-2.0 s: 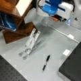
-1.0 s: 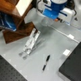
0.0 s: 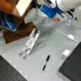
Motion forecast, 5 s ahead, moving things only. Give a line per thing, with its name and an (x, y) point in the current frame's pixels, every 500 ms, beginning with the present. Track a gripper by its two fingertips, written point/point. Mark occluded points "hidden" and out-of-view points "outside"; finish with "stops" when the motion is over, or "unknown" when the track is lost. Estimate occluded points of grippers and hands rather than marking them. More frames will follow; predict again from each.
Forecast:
cream white book: (25, 2) (25, 2) (25, 2) (25, 2) (25, 2) (25, 2) (24, 1) (24, 1) (23, 2) (26, 5) (29, 10)
gripper: (42, 7)/(52, 15) (39, 3)/(47, 12) (35, 1)/(43, 9) outside/(38, 4) outside/(32, 0) outside outside outside outside outside/(32, 0) (36, 6)/(37, 6)

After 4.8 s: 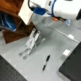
cream white book: (28, 8) (31, 13) (33, 17) (35, 22) (36, 26) (36, 29) (36, 32) (35, 32) (35, 32) (34, 34) (33, 36)
gripper: (34, 3)/(35, 4) (39, 10)/(39, 10) (40, 14)/(41, 14) (41, 19)/(42, 19) (42, 23)/(42, 23) (42, 27)/(43, 27) (42, 29)/(43, 29) (41, 29)/(42, 29) (40, 30)/(41, 30) (39, 32)/(40, 32) (38, 32)/(39, 32)

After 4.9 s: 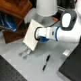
cream white book: (33, 35) (31, 39) (28, 42) stops
gripper: (38, 32)/(39, 32) (38, 32)/(39, 32) (36, 31)/(41, 32) (38, 30)/(45, 32) (44, 28)/(52, 32) (48, 26)/(57, 33) (52, 24)/(61, 31) (55, 25)/(65, 31) (59, 24)/(68, 30) (63, 21)/(72, 26) (64, 23)/(73, 28)

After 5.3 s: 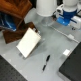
gripper: (64, 24)/(73, 29) (64, 24)/(73, 29) (66, 25)/(72, 28) (69, 26)/(69, 26) (69, 28)/(69, 28) (69, 30)/(69, 30) (69, 31)/(69, 31) (69, 32)/(69, 32) (69, 33)/(69, 33) (69, 34)/(69, 34) (69, 35)/(69, 35)

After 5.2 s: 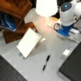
gripper: (69, 36)/(69, 36) (68, 36)/(68, 36) (70, 33)/(70, 33) (71, 31)/(71, 31) (72, 28)/(72, 28) (68, 26)/(73, 28) (63, 27)/(72, 31) (56, 31)/(66, 35) (54, 38)/(64, 42) (56, 44)/(65, 47) (58, 49)/(66, 50)

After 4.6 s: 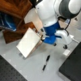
gripper: (56, 46)/(65, 48) (58, 49)/(67, 50) (60, 50)/(69, 50) (63, 50)/(71, 50) (63, 50)/(71, 48) (64, 52)/(71, 50) (65, 53)/(72, 51) (66, 53)/(72, 51) (69, 52)/(70, 52) (69, 52)/(70, 52) (69, 52)/(70, 52)

